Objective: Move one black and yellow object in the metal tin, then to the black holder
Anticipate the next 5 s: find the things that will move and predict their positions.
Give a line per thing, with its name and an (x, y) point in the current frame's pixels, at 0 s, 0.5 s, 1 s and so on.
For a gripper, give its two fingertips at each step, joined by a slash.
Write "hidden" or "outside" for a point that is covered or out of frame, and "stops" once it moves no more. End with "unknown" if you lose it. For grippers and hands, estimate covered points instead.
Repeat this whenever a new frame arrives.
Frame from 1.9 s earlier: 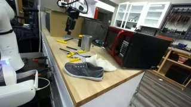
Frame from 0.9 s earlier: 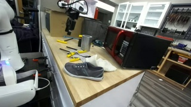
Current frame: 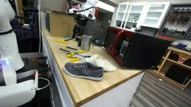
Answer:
gripper: (77, 41)/(74, 38) (77, 42)/(74, 39) (79, 42)/(75, 40) (80, 46)/(75, 43) (80, 49)/(74, 46) (79, 55)/(73, 50) (80, 58)/(75, 53) (80, 63)/(75, 57) (80, 64)/(75, 58) (80, 62)/(76, 57) (80, 62)/(77, 56)

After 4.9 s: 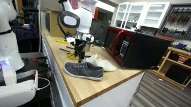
yellow T-handle hex key: (74, 57) (74, 57) (74, 57) (74, 57) (74, 58) (72, 57) (71, 50) (81, 31) (89, 26) (92, 26) (91, 28)
gripper: (80, 62)/(76, 56) (80, 63)/(77, 56) (79, 64)/(77, 57) (79, 63)/(78, 57) (79, 63)/(79, 60) (78, 62)/(78, 61) (78, 52)/(77, 52) (88, 30)/(86, 31) (95, 22)/(93, 23) (95, 22)/(94, 24) (93, 24)/(92, 26)

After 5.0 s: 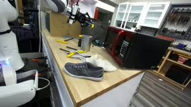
yellow T-handle hex key: (91, 28) (91, 30) (90, 33) (89, 36) (88, 37) (88, 37) stops
gripper: (93, 24)/(92, 26) (92, 26)/(91, 28) (91, 30)/(91, 31) (90, 32)/(89, 34) (90, 32)/(89, 34) (88, 30)/(85, 35) (85, 29)/(78, 33) (82, 35)/(75, 37) (81, 37)/(75, 36) (76, 29)/(70, 27) (79, 7)/(74, 7)

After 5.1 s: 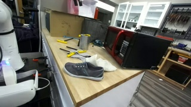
gripper: (81, 6)/(77, 6) (86, 14)/(83, 13) (87, 16)/(84, 15) (88, 23)/(84, 21) (89, 31)/(87, 29) (89, 35)/(87, 33) (88, 36)/(86, 34) (87, 38)/(86, 36) (86, 39)/(86, 37) (86, 38)/(86, 38) (88, 39)/(88, 38)

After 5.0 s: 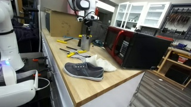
yellow T-handle hex key: (88, 38) (93, 39) (94, 40) stops
metal tin: (86, 43) (91, 45) stops
gripper: (88, 39)/(88, 38) (93, 41)/(93, 40) (97, 35)/(96, 34) (95, 29)/(92, 26) (93, 28)/(89, 26) (97, 29)/(95, 27) (98, 32)/(97, 29) (99, 33)/(98, 31) (99, 35)/(100, 33) (97, 36)/(100, 34) (96, 37)/(99, 35)

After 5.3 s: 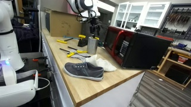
yellow T-handle hex key: (94, 40) (94, 40) (94, 40) (94, 35) (93, 26) (91, 24) (86, 29) (83, 33) (82, 36) (81, 37) (81, 38)
gripper: (94, 38)/(98, 35) (95, 39)/(98, 37) (96, 39)/(97, 38) (96, 35)/(97, 34) (95, 23)/(96, 23) (92, 21)/(93, 20) (87, 28)/(88, 28) (85, 32)/(84, 31) (84, 35)/(84, 34) (83, 36)/(83, 35) (83, 37)/(83, 37)

